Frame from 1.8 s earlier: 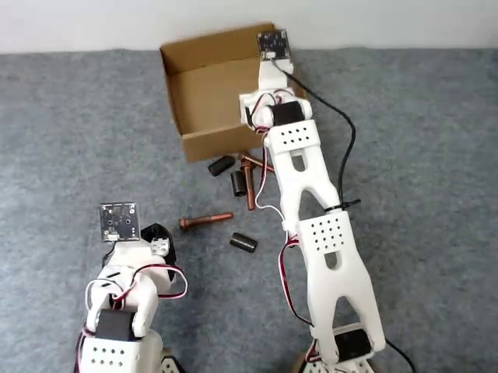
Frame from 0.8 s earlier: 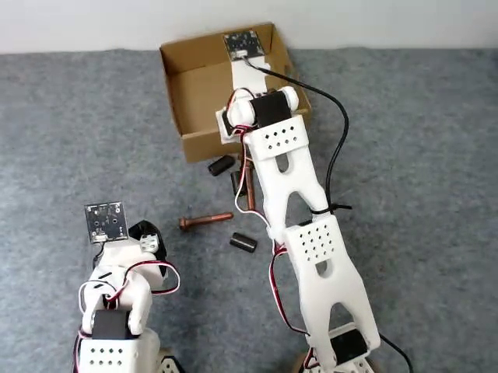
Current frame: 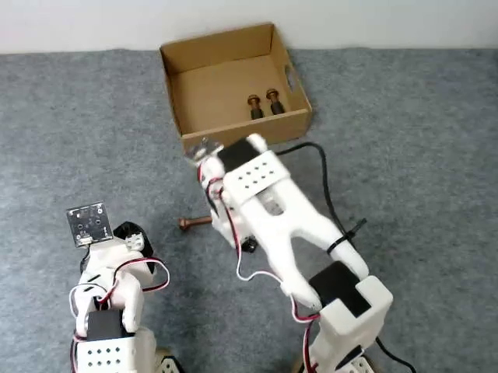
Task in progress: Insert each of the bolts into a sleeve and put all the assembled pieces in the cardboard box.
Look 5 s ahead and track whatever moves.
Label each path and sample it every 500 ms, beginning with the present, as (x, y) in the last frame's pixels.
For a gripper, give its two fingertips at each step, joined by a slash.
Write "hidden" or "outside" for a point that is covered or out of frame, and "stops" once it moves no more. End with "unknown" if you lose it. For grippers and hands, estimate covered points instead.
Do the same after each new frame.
black sleeve: (244, 242) (248, 239) (252, 235) (256, 232) (298, 241) (339, 250) (364, 256) stops
left gripper: (124, 225)/(132, 224) (129, 224)/(136, 224) (134, 224)/(141, 223) (139, 224)/(146, 223) (164, 207)/(175, 207) (189, 190)/(204, 191) (209, 178)/(228, 179) (222, 172)/(242, 174) (235, 166)/(256, 170) (239, 169)/(261, 173) (240, 173)/(260, 176)
right gripper: (242, 249)/(254, 235) (244, 245)/(257, 233) (245, 241)/(260, 231) (247, 236)/(263, 228) (287, 242)/(305, 239) (328, 248)/(348, 249) (352, 252)/(374, 255) stops

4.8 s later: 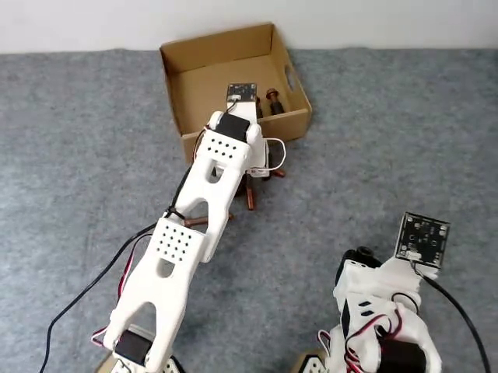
copper bolt: (249, 185) (246, 184) (243, 184) (239, 188) (233, 192) (217, 192) (202, 191) (216, 202) (231, 208) (242, 229) (250, 238)
black sleeve: (364, 255) (364, 255) (364, 255) (359, 253) (346, 249) (310, 244) (274, 238) (254, 236) (253, 236) stops
black sleeve: (239, 183) (235, 185) (232, 186) hidden hidden hidden (225, 189) stops
left gripper: (240, 173)/(263, 176) (239, 173)/(256, 175) (238, 173)/(249, 174) (235, 175)/(246, 176) (228, 178)/(240, 179) (207, 180)/(223, 179) (185, 181)/(206, 179) (198, 190)/(219, 188) (214, 199)/(233, 198) (230, 220)/(250, 223) (235, 223)/(260, 234)
right gripper: (352, 251)/(374, 256) (352, 251)/(374, 256) (352, 251)/(374, 256) (346, 249)/(368, 253) (334, 247)/(355, 249) (298, 242)/(319, 239) (262, 237)/(282, 228) (241, 237)/(260, 224) (238, 238)/(256, 222) stops

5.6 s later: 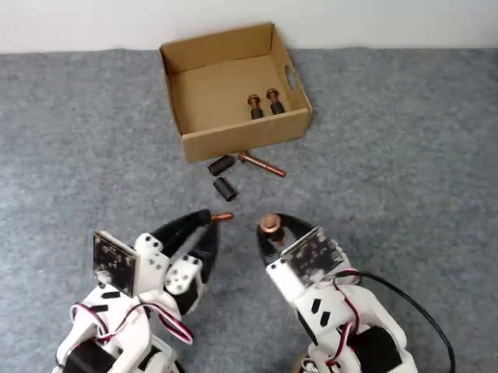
copper bolt: (275, 229) (284, 181) (294, 133) (287, 109) (268, 100) hidden hidden (265, 106) (265, 106) (265, 106) hidden
black sleeve: (274, 231) hidden hidden hidden hidden hidden hidden (267, 111) (267, 111) (267, 111) hidden
assembled bolt and sleeve: (256, 109) (256, 109) (256, 109) hidden hidden (240, 113) (232, 116) hidden hidden (230, 117) hidden
left gripper: (209, 214)/(216, 221) (191, 224)/(198, 229) (174, 235)/(181, 237) (163, 239)/(170, 240) (157, 239)/(164, 239) (156, 239)/(163, 239) (143, 234)/(150, 234) (138, 233)/(145, 233) stops
right gripper: (259, 228)/(279, 216) (270, 180)/(290, 171) (281, 132)/(301, 127) (275, 111)/(295, 106) (260, 107)/(277, 102) (256, 103)/(277, 97) (254, 107)/(275, 101) (230, 146)/(250, 138) (218, 178)/(236, 168) (218, 194)/(236, 184) (224, 191)/(241, 182)

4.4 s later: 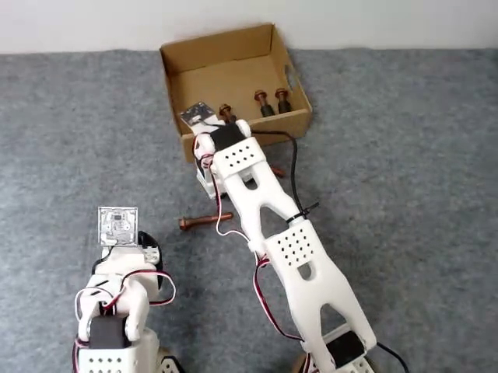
black sleeve: (225, 189) hidden hidden hidden hidden hidden (374, 258) stops
left gripper: (137, 233)/(144, 233) (137, 234)/(144, 234) (138, 235)/(145, 235) (139, 233)/(146, 233) (143, 229)/(151, 228) (157, 220)/(166, 219) (178, 214)/(192, 216) (166, 216)/(178, 219) (170, 206)/(182, 206) (187, 222)/(203, 221) (185, 232)/(202, 230)
right gripper: (217, 195)/(235, 184) (223, 192)/(240, 182) (228, 189)/(245, 180) (271, 201)/(287, 198) (332, 226)/(349, 230) (362, 257)/(380, 265) (361, 251)/(383, 260) stops

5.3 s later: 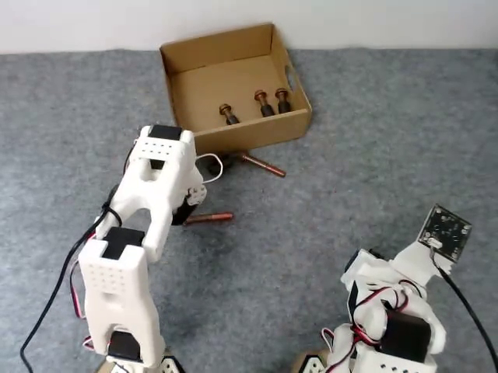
copper bolt: (205, 218) (205, 221) (205, 223) (205, 223) (197, 213) (188, 203) (175, 199) (183, 189) (187, 189) (188, 191) (204, 207)
black sleeve: (374, 257) (374, 257) (374, 257) (374, 257) (374, 257) (374, 257) (353, 251) (328, 244) (293, 247) (254, 252) (247, 239)
left gripper: (165, 222)/(177, 224) (176, 223)/(191, 221) (188, 224)/(205, 218) (188, 232)/(219, 224) (183, 219)/(205, 213) (178, 205)/(192, 202) (167, 193)/(178, 191) (173, 184)/(189, 183) (175, 184)/(195, 183) (176, 186)/(197, 186) (192, 203)/(214, 202)
right gripper: (361, 251)/(383, 260) (361, 251)/(383, 260) (361, 251)/(383, 260) (361, 251)/(383, 260) (361, 251)/(383, 260) (361, 251)/(383, 260) (339, 249)/(362, 253) (315, 246)/(338, 244) (279, 249)/(300, 241) (240, 253)/(259, 239) (234, 242)/(251, 227)

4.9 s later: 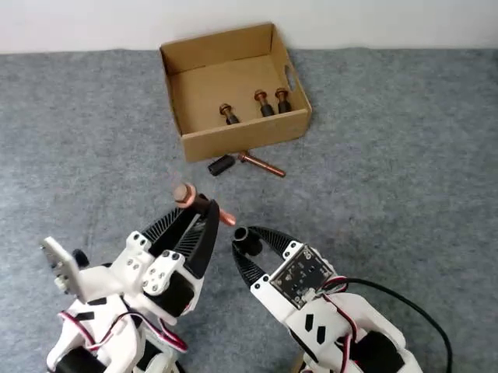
copper bolt: (204, 206) (206, 213) (223, 218) (238, 229) (245, 233) (276, 215) (283, 155) (253, 84) (240, 92) (240, 108) hidden
black sleeve: (247, 241) (247, 232) (247, 232) (247, 234) (248, 234) (277, 217) (283, 156) (252, 83) (240, 88) hidden hidden
left gripper: (191, 202)/(214, 201) (195, 207)/(215, 207) (211, 215)/(232, 215) (221, 226)/(254, 239) (197, 216)/(218, 225) (170, 220)/(179, 222) (169, 235)/(176, 236) (166, 236)/(173, 237) (156, 235)/(163, 235) stops
right gripper: (234, 243)/(252, 228) (231, 235)/(248, 219) (233, 237)/(248, 219) (232, 238)/(248, 220) (233, 237)/(250, 219) (263, 217)/(284, 207) (269, 157)/(292, 153) (240, 84)/(261, 80) (232, 98)/(249, 91) (230, 114)/(249, 107) (225, 116)/(246, 108)

